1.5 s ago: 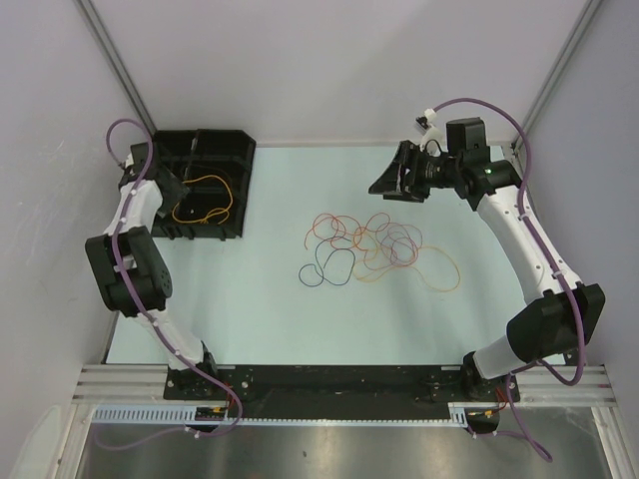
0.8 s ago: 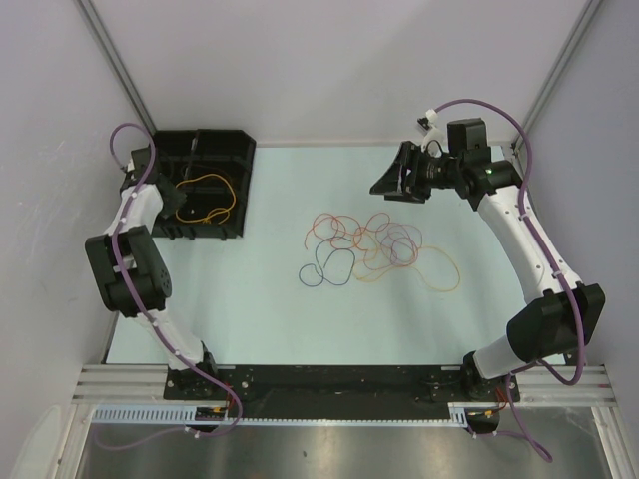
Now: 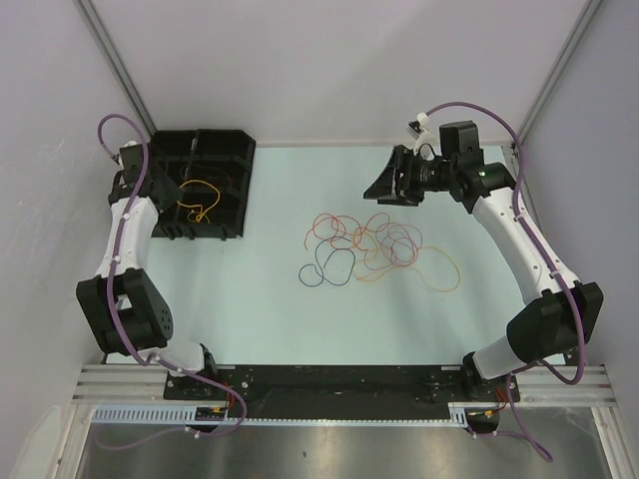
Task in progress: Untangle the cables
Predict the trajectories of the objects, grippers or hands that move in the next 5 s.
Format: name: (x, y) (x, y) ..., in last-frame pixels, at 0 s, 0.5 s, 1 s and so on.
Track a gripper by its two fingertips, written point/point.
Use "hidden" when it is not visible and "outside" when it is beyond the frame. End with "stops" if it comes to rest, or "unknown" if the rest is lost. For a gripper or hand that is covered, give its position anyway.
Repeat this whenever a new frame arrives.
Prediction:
yellow cable: (200, 203) (203, 207) (206, 211) (204, 212) (205, 213) stops
robot's left gripper: (175, 198)/(175, 198) (185, 209)/(185, 209) (186, 213)/(186, 213) (187, 213)/(187, 213) (196, 206)/(196, 206) (197, 210)/(220, 195) (260, 201)/(286, 196) (286, 249)/(313, 247) (295, 278)/(323, 272) (298, 293)/(323, 286) (307, 290)/(315, 287)
robot's right gripper: (365, 195)/(377, 200) (358, 205)/(370, 209) (358, 208)/(370, 212) (357, 209)/(369, 213) (363, 206)/(375, 211) (363, 208)/(375, 213) (366, 209)/(380, 214) (380, 215)/(394, 223) (381, 227)/(394, 235) (381, 236)/(395, 244) (383, 238)/(396, 246)

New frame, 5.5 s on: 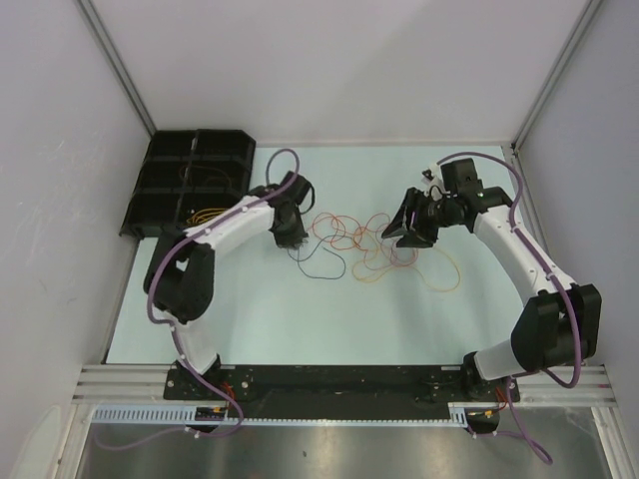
dark blue cable: (318, 258) (316, 257) (316, 256) (316, 256) (316, 256) (320, 255) (316, 242) (265, 182) (233, 162) (197, 160) (174, 159)
robot's left gripper: (296, 247)/(296, 247) (257, 178)/(263, 176) (264, 245)/(294, 235) (279, 248)/(307, 240) (282, 249)/(308, 245) (291, 252)/(296, 252) (287, 232)/(287, 232) (253, 161)/(253, 161) (205, 134)/(205, 134) (173, 135)/(173, 135) (149, 137)/(149, 137)
robot's right gripper: (383, 235)/(396, 243) (381, 229)/(393, 238) (390, 226)/(401, 235) (396, 228)/(408, 237) (402, 226)/(414, 236) (410, 223)/(421, 234) (410, 218)/(421, 229) (402, 208)/(413, 218) (393, 202)/(404, 211) (397, 203)/(408, 213) (388, 202)/(400, 211)

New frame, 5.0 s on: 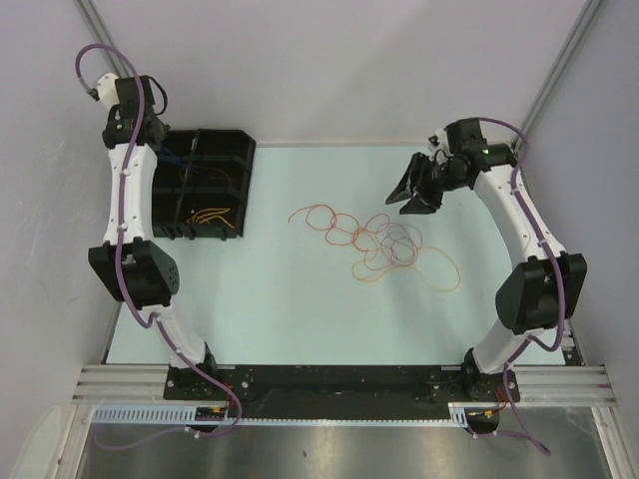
dark blue cable: (174, 159) (165, 168) (164, 168) hidden hidden hidden hidden (168, 182) stops
robot's left gripper: (149, 137)/(149, 137) (131, 144)/(131, 144) (132, 148)/(132, 148) (126, 162)/(148, 137) (166, 178)/(192, 157) (266, 184)/(296, 178) (312, 204)/(341, 205) (321, 212)/(344, 215) (324, 222)/(339, 226) (330, 227)/(330, 227) (333, 221)/(333, 221)
robot's right gripper: (388, 202)/(400, 211) (379, 206)/(392, 215) (366, 207)/(379, 215) (366, 205)/(379, 213) (367, 205)/(379, 213) (378, 222)/(391, 229) (391, 228)/(403, 236) (406, 226)/(419, 235) (407, 229)/(419, 238) (405, 228)/(418, 237) (396, 229)/(408, 238)

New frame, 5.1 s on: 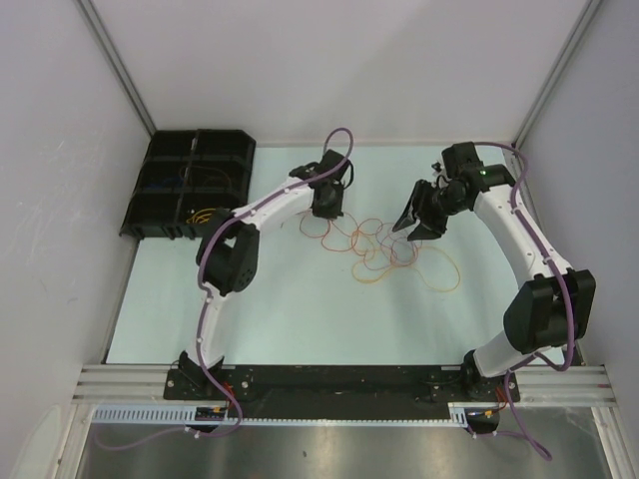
red cable: (339, 231) (328, 193) (311, 160) (303, 123) (296, 106) (307, 122) (308, 131) (305, 128) (309, 123) (304, 133) (304, 130)
robot's left gripper: (333, 219)/(333, 219) (325, 160)/(325, 160) (291, 99)/(291, 99) (276, 52)/(276, 52) (266, 22)/(266, 22) (280, 32)/(280, 32) (276, 36)/(276, 36) stops
robot's right gripper: (395, 229)/(408, 237) (385, 226)/(397, 233) (380, 227)/(391, 234) (365, 221)/(377, 228) (352, 188)/(363, 196) (338, 164)/(351, 172) (315, 183)/(323, 192) (316, 183)/(321, 194) (319, 177)/(325, 187) (334, 197)/(345, 200) (310, 211)/(322, 213)

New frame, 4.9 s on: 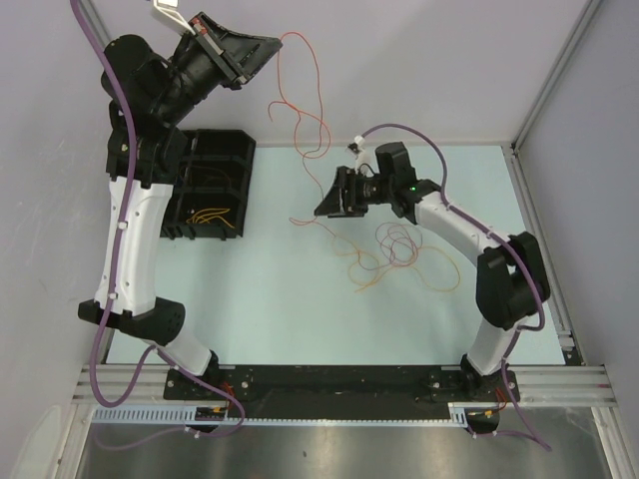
red cable: (304, 132) (305, 122) (321, 141) (344, 165) (338, 166) (340, 175) (327, 199) (315, 208) (312, 230) (314, 240) (315, 242)
robot's left gripper: (278, 40)/(278, 40) (275, 42)/(275, 42) (294, 90)/(294, 90) (329, 133)/(329, 133) (334, 140)/(334, 140) (340, 155)/(340, 155) (321, 148)/(321, 148) (286, 149)/(296, 148) (279, 206)/(300, 202) (279, 219)/(306, 215) (292, 230)/(319, 231)
robot's right gripper: (315, 212)/(327, 214) (315, 187)/(315, 187) (338, 148)/(338, 148) (338, 141)/(338, 141) (337, 138)/(337, 138) (338, 143)/(338, 143) (329, 149)/(329, 149) (303, 159)/(303, 159) (314, 219)/(314, 219) (304, 225)/(317, 232) (347, 220)/(364, 228)

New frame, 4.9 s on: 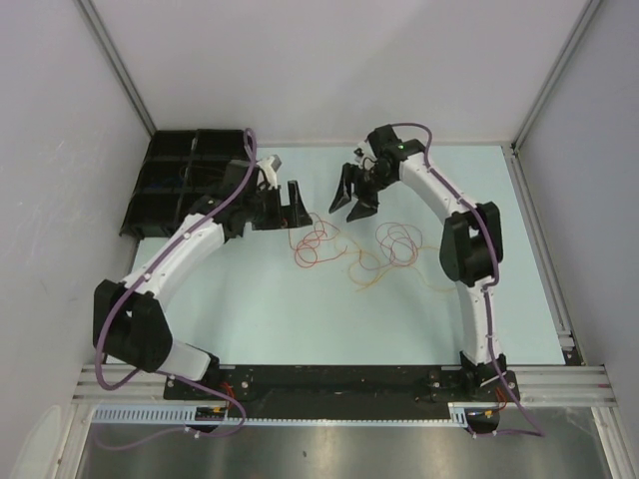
red cable: (315, 242) (315, 242) (315, 242) (315, 242) (307, 246) (311, 233) (293, 207) (256, 171) (224, 134) (226, 103) (227, 116)
robot's left gripper: (283, 225)/(311, 222) (299, 230)/(327, 238) (297, 235)/(323, 245) (301, 241)/(321, 249) (309, 244)/(312, 245) (309, 240)/(309, 240) (297, 185)/(297, 185) (255, 126)/(255, 126) (214, 96)/(214, 96) (214, 75)/(214, 75) (211, 86)/(211, 86)
robot's right gripper: (331, 213)/(346, 220) (371, 225)/(387, 235) (379, 222)/(395, 232) (379, 222)/(395, 233) (380, 223)/(396, 234) (377, 221)/(393, 232) (374, 220)/(389, 231) (370, 221)/(385, 232) (362, 225)/(378, 235) (377, 221)/(392, 232) (387, 221)/(403, 232)

